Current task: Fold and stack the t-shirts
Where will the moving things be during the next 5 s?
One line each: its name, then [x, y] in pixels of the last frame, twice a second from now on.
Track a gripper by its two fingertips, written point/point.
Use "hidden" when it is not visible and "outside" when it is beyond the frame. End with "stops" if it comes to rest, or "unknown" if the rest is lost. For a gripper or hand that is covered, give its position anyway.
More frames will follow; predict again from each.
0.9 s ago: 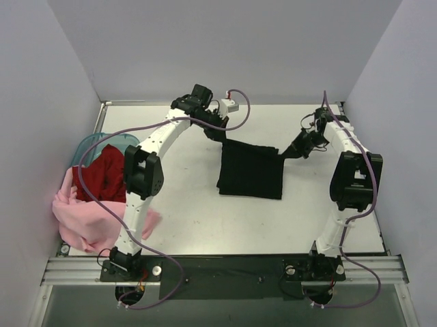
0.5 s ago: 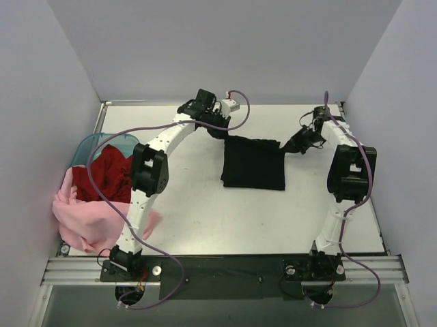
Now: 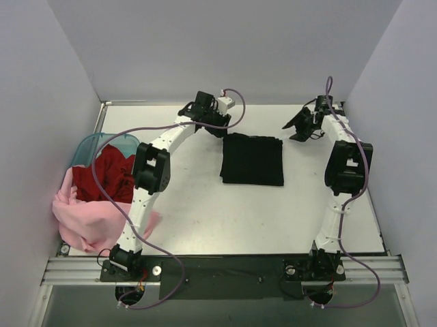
black t-shirt: [252, 159] [252, 159] [252, 158] [252, 156] [253, 154] [255, 156] [256, 159] [264, 166] [299, 197] [330, 211] [343, 212]
robot's left gripper: [220, 130]/[227, 134] [233, 134]/[235, 135] [230, 139]/[232, 140] [224, 130]/[229, 133] [235, 156]/[236, 157] [227, 161]/[228, 161] [218, 153]/[220, 155] [203, 142]/[205, 143] [197, 137]/[200, 139] [187, 131]/[190, 133] [185, 130]/[188, 131]
robot's right gripper: [283, 129]/[289, 137] [273, 137]/[275, 138] [265, 138]/[266, 139] [284, 128]/[293, 136] [273, 157]/[279, 160] [274, 152]/[286, 160] [270, 154]/[271, 156] [288, 170]/[290, 171] [323, 210]/[325, 209] [360, 214]/[363, 213] [377, 213]/[391, 211]

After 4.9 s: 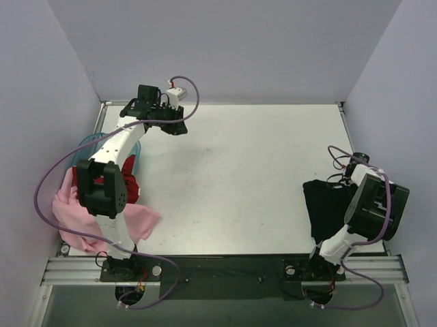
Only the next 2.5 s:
robot's left gripper: [185, 130]/[187, 131] [185, 130]/[188, 131] [176, 132]/[180, 134] [150, 144]/[163, 153] [128, 178]/[145, 178] [126, 184]/[142, 183]
robot's right gripper: [369, 213]/[376, 211] [383, 193]/[386, 194] [364, 194]/[366, 194] [355, 161]/[384, 166] [286, 180]/[311, 180] [285, 184]/[310, 184]

